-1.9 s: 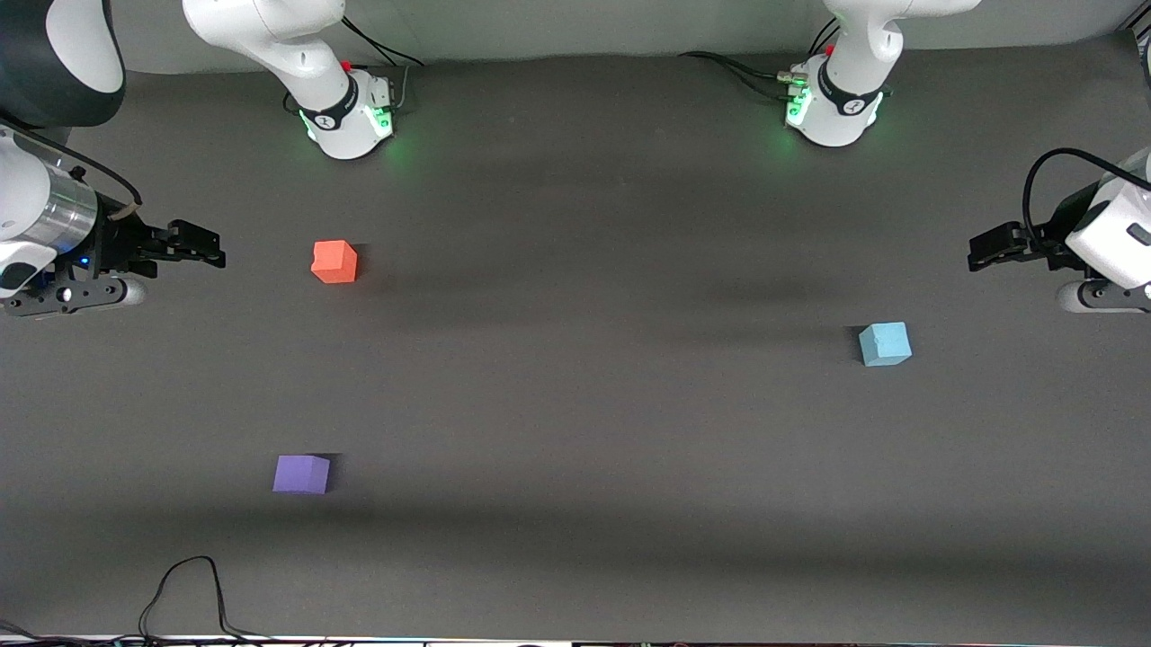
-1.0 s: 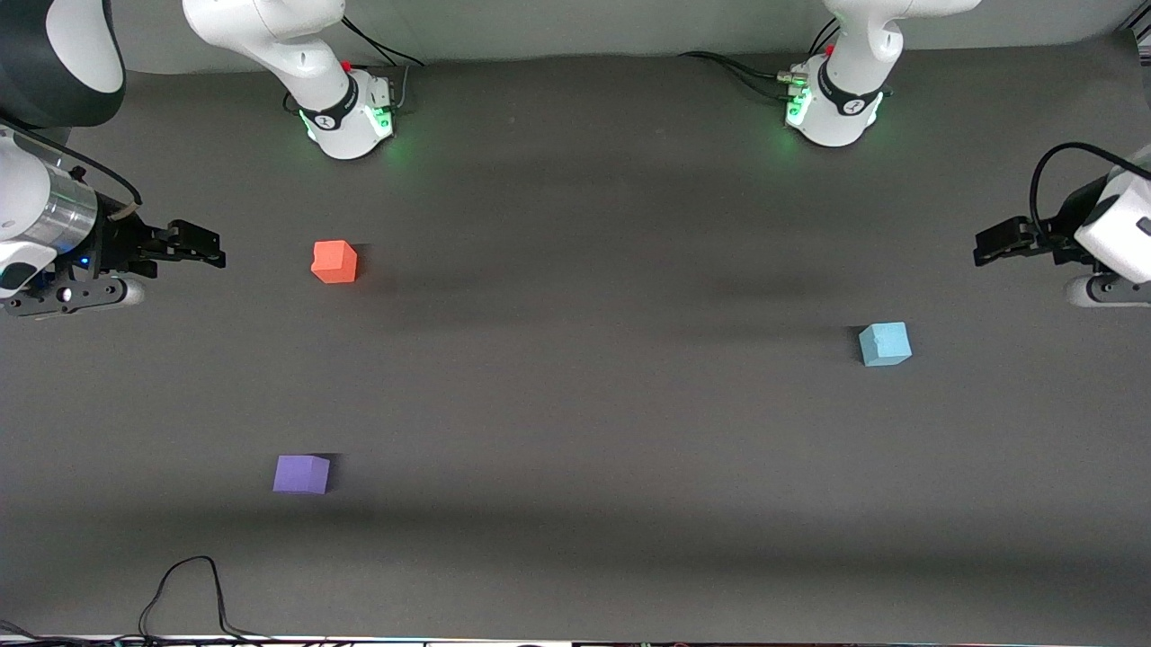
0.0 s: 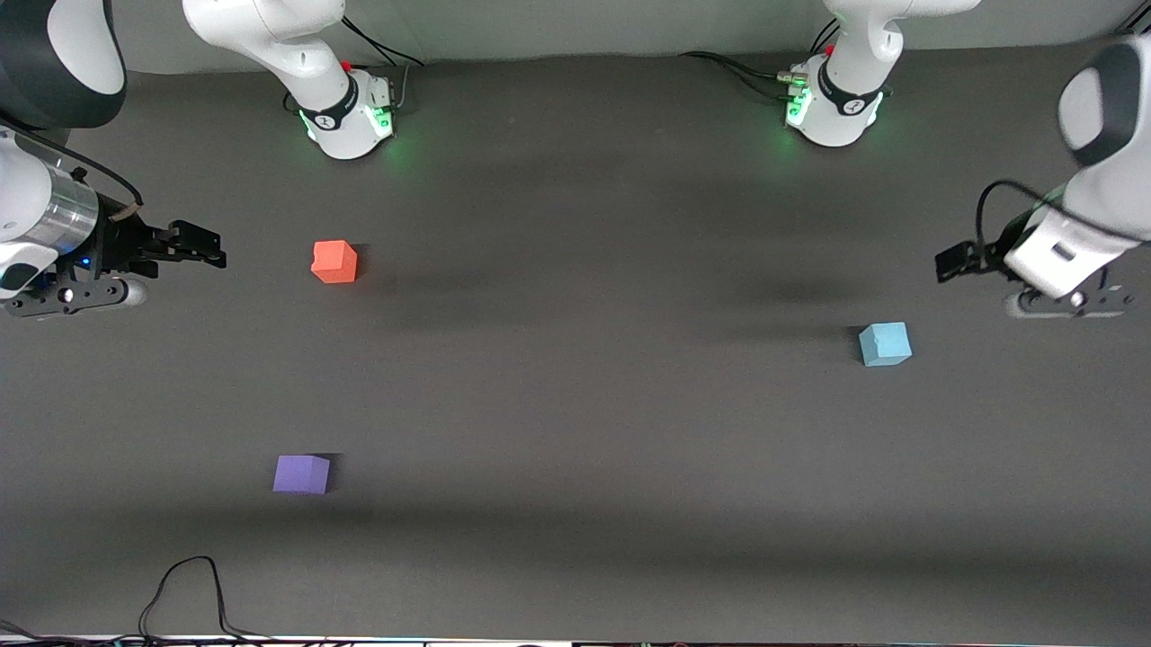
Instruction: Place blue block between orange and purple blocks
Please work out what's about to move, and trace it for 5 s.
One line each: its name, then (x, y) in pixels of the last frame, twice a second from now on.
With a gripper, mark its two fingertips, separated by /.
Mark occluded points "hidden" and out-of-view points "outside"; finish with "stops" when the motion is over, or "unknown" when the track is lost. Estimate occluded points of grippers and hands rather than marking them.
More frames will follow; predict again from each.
light blue block: (885, 343) (885, 343) (885, 343) (885, 344) (888, 345) (849, 333) (789, 323) (677, 321) (566, 319) (527, 318) (527, 318)
robot's left gripper: (942, 278)/(1006, 276) (892, 327)/(945, 325) (864, 345)/(913, 344) (865, 345)/(907, 344) (881, 347)/(910, 347) (930, 334)/(967, 331) (749, 315)/(783, 306) (554, 307)/(586, 299) (509, 313)/(536, 308) (514, 317)/(539, 313) (503, 323)/(549, 315)

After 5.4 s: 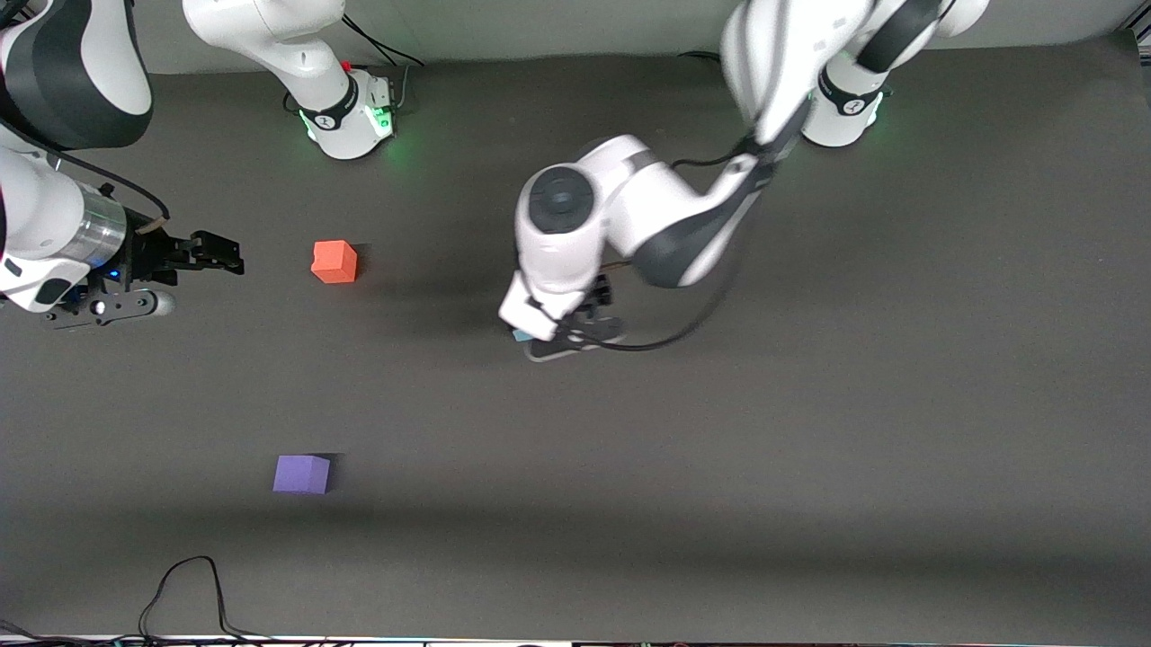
light blue block: (527, 318) (527, 318) (527, 318) (527, 318) (527, 318) (527, 318) (527, 318) (522, 319) (480, 301) (389, 307) (289, 321)
robot's left gripper: (530, 328)/(585, 313) (719, 319)/(782, 298) (934, 308)/(996, 298) (968, 305)/(1034, 299) (982, 291)/(1053, 284) (967, 279)/(1039, 274) stops
robot's right gripper: (181, 279)/(242, 268) (303, 259)/(363, 248) (444, 238)/(503, 228) (474, 277)/(526, 268) (493, 303)/(541, 296) (499, 321)/(544, 315) (503, 325)/(542, 321) (509, 327)/(535, 326) (467, 306)/(498, 305) (377, 305)/(411, 301) (234, 331)/(265, 324)

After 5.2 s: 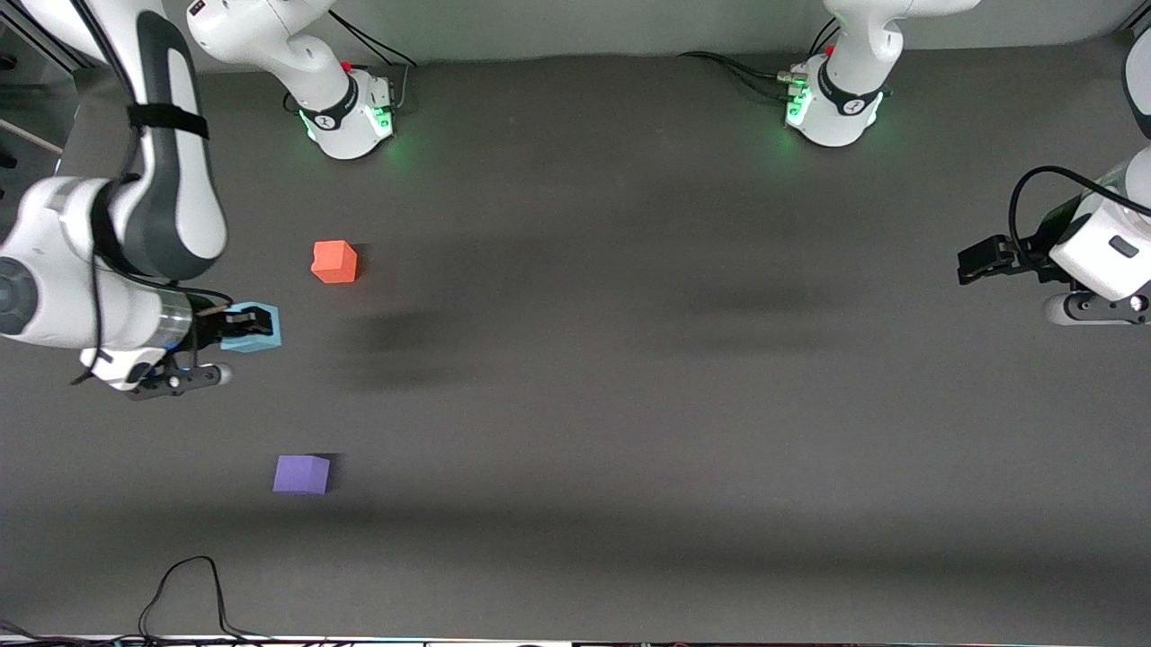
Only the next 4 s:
light blue block: (254, 325) (282, 344) (327, 352) stops
robot's right gripper: (239, 336)/(269, 329) (270, 352)/(298, 347) (318, 361)/(343, 356) (309, 363)/(350, 354) (298, 362)/(342, 350) (262, 334)/(314, 319) (237, 308)/(295, 291) (213, 287)/(275, 272) (181, 249)/(244, 236)

